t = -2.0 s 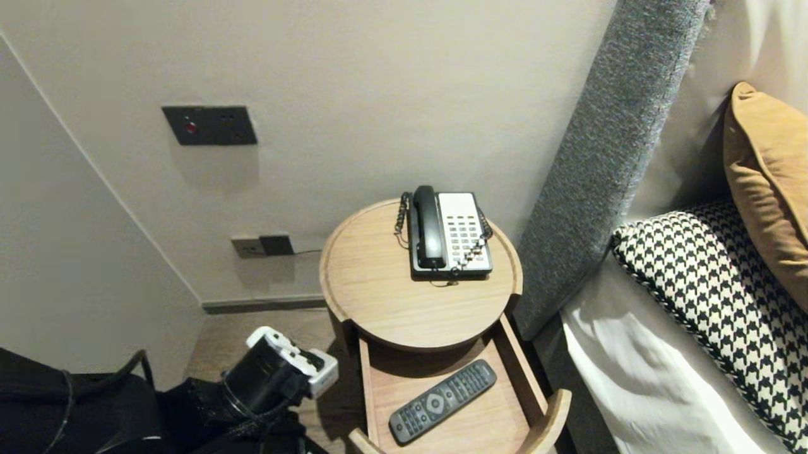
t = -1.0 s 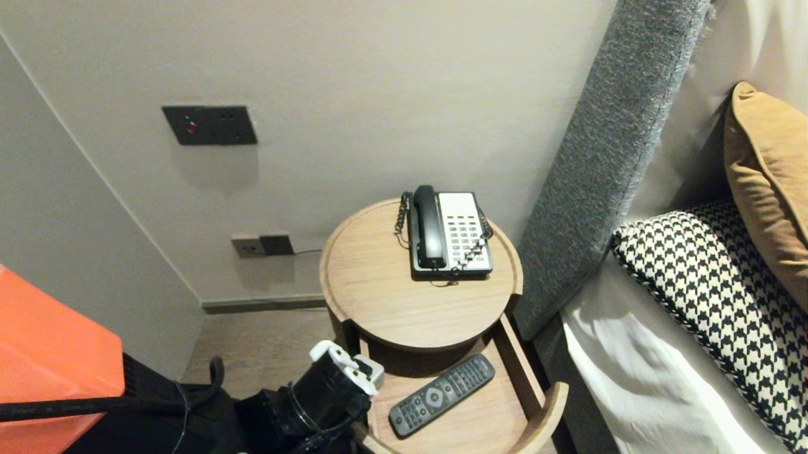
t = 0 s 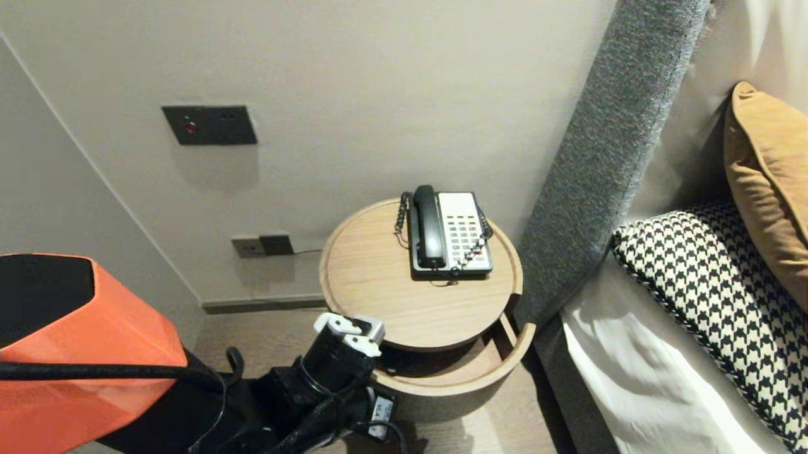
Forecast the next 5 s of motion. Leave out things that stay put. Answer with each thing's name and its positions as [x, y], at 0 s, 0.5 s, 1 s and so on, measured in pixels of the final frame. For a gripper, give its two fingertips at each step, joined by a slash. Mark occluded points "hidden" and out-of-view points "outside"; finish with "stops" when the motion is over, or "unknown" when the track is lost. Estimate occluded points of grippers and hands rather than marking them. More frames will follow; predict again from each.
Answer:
curved wooden drawer: [432, 349] [425, 333] [425, 332] [425, 332] [425, 332] [424, 328] stops
robot's left gripper: [386, 393]/[387, 394] [386, 369]/[387, 369] [386, 355]/[387, 355] [386, 349]/[387, 349] [390, 381]/[391, 381] [395, 383]/[397, 384] [396, 361]/[397, 361] [394, 354]/[395, 354] [375, 378]/[376, 378] [317, 374]/[318, 374] [191, 345]/[192, 345]

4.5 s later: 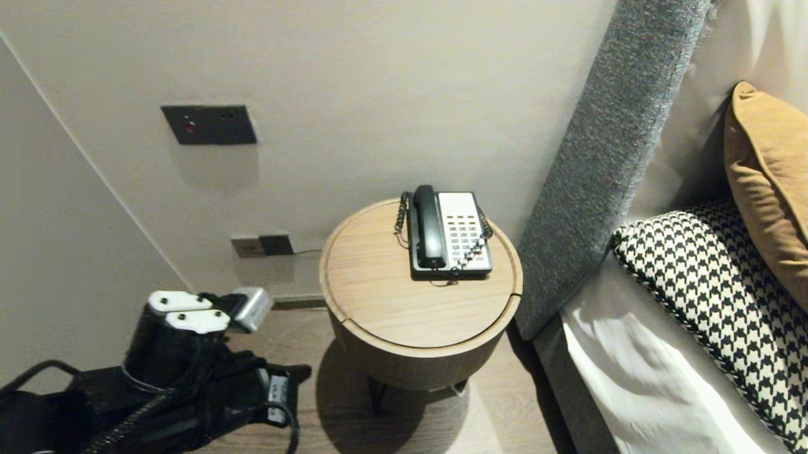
robot's left gripper: [309, 372]/[311, 372] [183, 344]/[185, 344] [68, 425]/[69, 425] outside outside outside outside stops

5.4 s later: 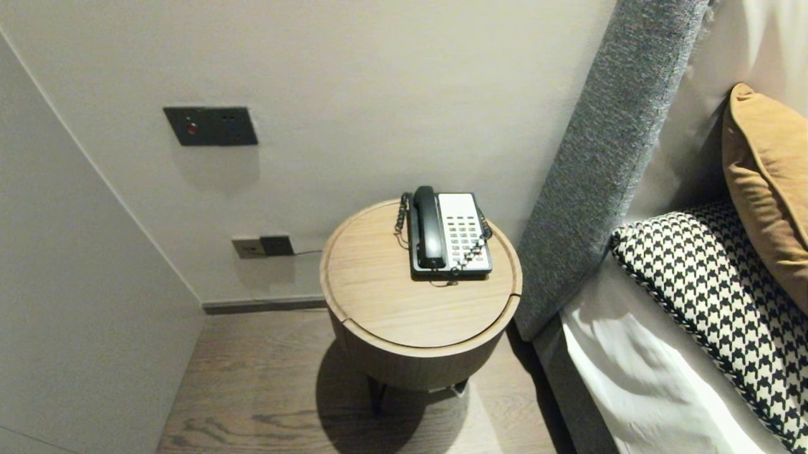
robot's right gripper: outside outside outside outside [775, 266]/[779, 266] [712, 247]/[715, 247] [636, 266]/[638, 266] [559, 301]/[561, 301] [508, 302]/[510, 302] [494, 318]/[496, 318] [495, 329]/[497, 329]

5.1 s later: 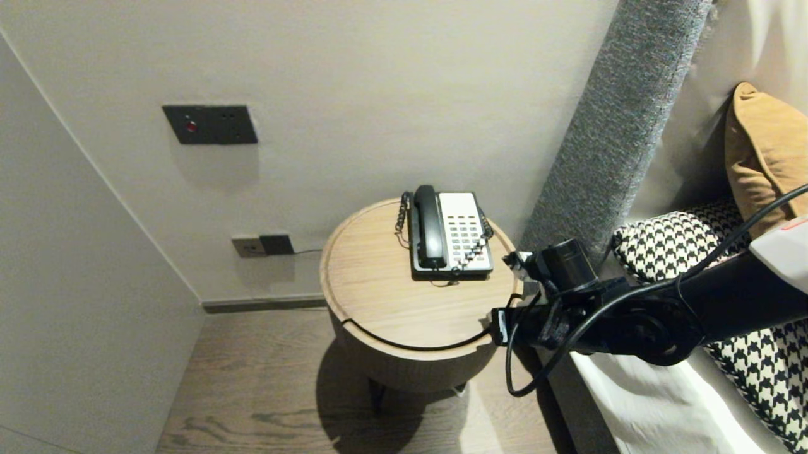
curved wooden drawer: [424, 327] [432, 351] [439, 371] [445, 390] [451, 406] stops
black remote control: hidden [427, 347] [432, 365] [438, 385] [443, 402] stops
robot's right gripper: [495, 331]/[497, 331] [502, 359]/[504, 359] [522, 407]/[523, 407] outside/[541, 453] [541, 446]/[543, 445] [531, 401]/[533, 401] [510, 373]/[512, 372] [510, 373]/[512, 372] [499, 409]/[517, 381] [477, 405]/[499, 365] [475, 422]/[492, 369]

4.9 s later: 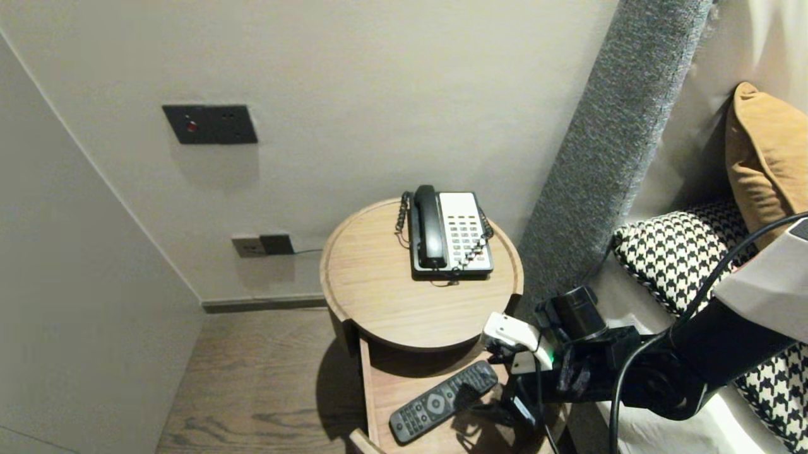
robot's right gripper: [474, 414]/[492, 363] [471, 430]/[485, 374] [459, 421]/[473, 366] [452, 415]/[468, 362] [459, 422]/[474, 369] [469, 438]/[482, 381] [459, 424]/[472, 368] [451, 428]/[464, 371] [452, 433]/[465, 375] [457, 422]/[464, 390] [462, 415]/[465, 401]

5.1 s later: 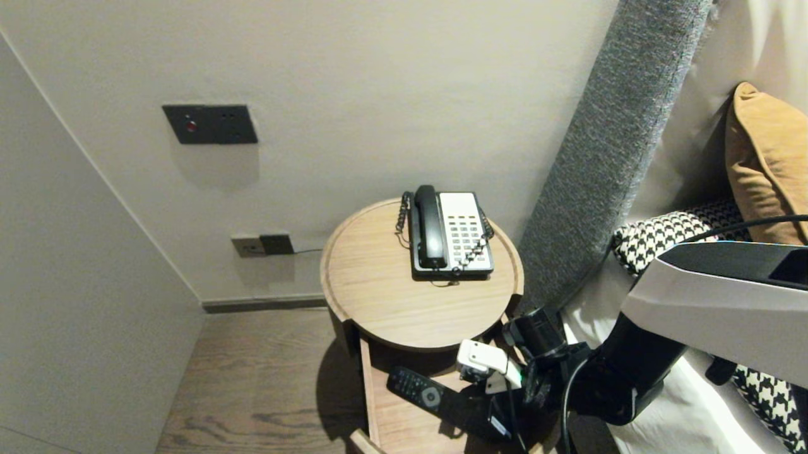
black remote control: [438, 402] [446, 402] [448, 398] [448, 390] [445, 383] [438, 375] [431, 366] [418, 334] [408, 298] stops
robot's right gripper: [464, 414]/[467, 401] [470, 410]/[472, 400] [472, 402]/[474, 392] [471, 395]/[473, 385] [472, 392]/[474, 381] [465, 392]/[467, 381] [457, 379]/[460, 368] [440, 332]/[443, 322] [426, 298]/[431, 291] [432, 301]/[437, 295] [434, 306]/[439, 300]

